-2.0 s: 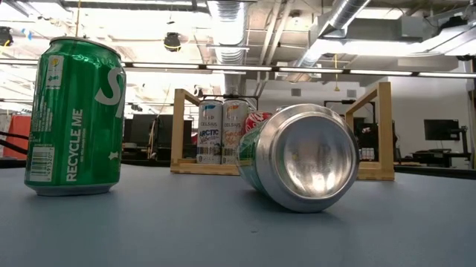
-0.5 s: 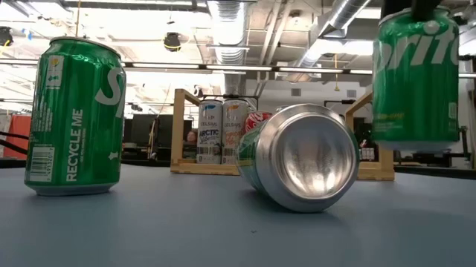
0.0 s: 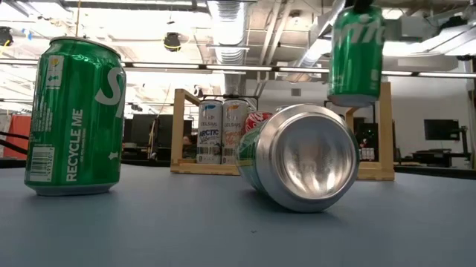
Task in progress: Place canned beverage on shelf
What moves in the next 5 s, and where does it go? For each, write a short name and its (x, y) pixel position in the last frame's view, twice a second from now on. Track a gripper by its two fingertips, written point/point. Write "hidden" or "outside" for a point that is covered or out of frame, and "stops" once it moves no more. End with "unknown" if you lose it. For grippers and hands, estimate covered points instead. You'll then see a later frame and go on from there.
green Sprite can: (356, 56) (367, 89) (364, 120) (355, 126) (367, 136) (376, 146) (361, 159) (351, 160) (357, 160) hidden hidden
green Sprite can: (297, 157) (297, 157) (297, 157) (297, 157) (297, 157) (297, 157) (297, 157) (297, 157) (306, 158) (332, 158) (358, 159)
robot's left gripper: outside outside outside outside outside outside outside outside outside (275, 26)/outside (345, 92)/(370, 80)
robot's right gripper: (356, 9)/(344, 23) (361, 34)/(339, 49) (362, 61)/(333, 72) (361, 88)/(334, 97) (350, 41)/(335, 67) (355, 78)/(357, 86) outside/(351, 11) (262, 77)/(293, 110) outside/(284, 44) outside outside

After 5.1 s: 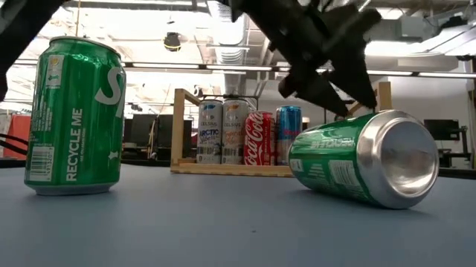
green Sprite can: hidden hidden hidden (389, 160) (398, 161) (408, 161) (376, 110) (320, 47) (293, 24) (268, 1) (266, 4)
green Sprite can: (364, 159) (353, 158) (341, 158) (330, 157) (315, 158) (301, 158) (294, 158) stops
robot's left gripper: (347, 104)/(372, 96) (340, 149)/(364, 147) (328, 162)/(345, 162) (322, 170)/(323, 173) (299, 177)/(297, 180) (352, 154)/(371, 150) (356, 140)/(379, 128) (291, 36)/(295, 3) (280, 36)/(278, 2) outside outside
robot's right gripper: outside outside outside outside outside outside outside (447, 34)/(460, 68) outside/(356, 24) outside outside

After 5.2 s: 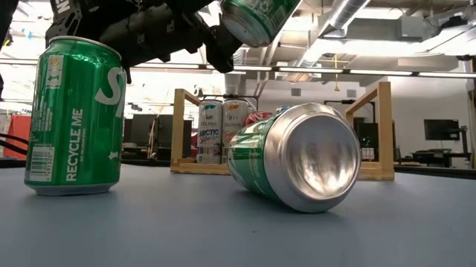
green Sprite can: (266, 5) (266, 7) (263, 3) (274, 12) (269, 17) (266, 19) (263, 20) (258, 23) (253, 22) (250, 20) (264, 27)
robot's left gripper: outside (268, 5)/outside (268, 3)/outside (268, 12)/outside (254, 21)/(264, 1) (248, 14)/outside (243, 14)/(262, 8) (237, 19)/(256, 17) (230, 21)/(251, 23) (226, 14)/(247, 16) (225, 14)/(246, 16)
robot's right gripper: outside outside outside outside outside outside outside/(297, 8) outside/(296, 9) outside/(288, 16) outside/(276, 23) outside/(266, 25)

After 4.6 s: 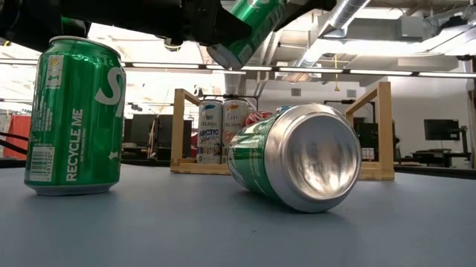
green Sprite can: (249, 19) (267, 29) (286, 39) (300, 52) (296, 75) (293, 97) (280, 114) (254, 108) (244, 116) (247, 133) (244, 133)
robot's left gripper: (225, 14)/(246, 16) (225, 13)/(246, 15) (223, 1)/(245, 1) outside outside outside outside outside outside outside outside
robot's right gripper: outside/(273, 28) outside/(265, 24) (257, 6)/(273, 27) (311, 36)/(304, 40) (334, 61)/(318, 59) (312, 56)/(282, 50) (292, 95)/(260, 93) (270, 90)/(238, 87) (264, 99)/(230, 93) (267, 120)/(232, 114) (259, 118)/(227, 112)

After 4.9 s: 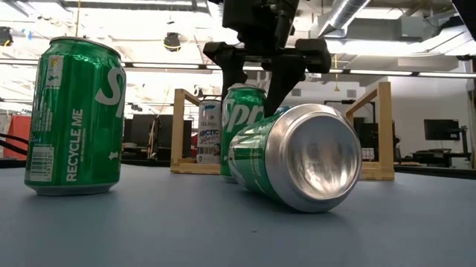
green Sprite can: (244, 133) (242, 133) (243, 133) (243, 133) (243, 133) (243, 133) (244, 133) (244, 134) (252, 131) (268, 114) (288, 77)
robot's right gripper: (261, 119)/(227, 112) (259, 118)/(228, 113) (269, 122)/(227, 115) (240, 66)/(241, 82) (226, 51)/(251, 79) (234, 91)/(258, 103) (235, 96)/(261, 107) (231, 97)/(262, 108) (248, 115)/(269, 119) (255, 92)/(266, 97) (295, 60)/(290, 66)

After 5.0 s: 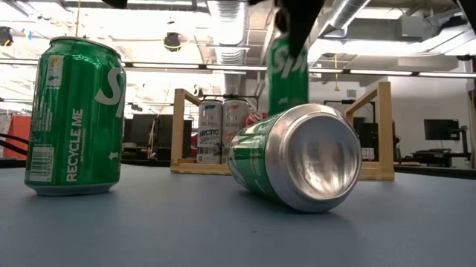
green Sprite can: (288, 77) (334, 73) (331, 113) hidden hidden hidden hidden hidden hidden hidden hidden
robot's right gripper: (295, 60)/(290, 66) (334, 55)/(335, 58) (328, 96)/(331, 97) (318, 123)/(320, 123) (318, 132)/(319, 132) (316, 131)/(317, 132) (317, 132)/(318, 132) (312, 110)/(315, 112) (306, 63)/(317, 75) (266, 49)/(305, 73) (242, 149)/(302, 159)

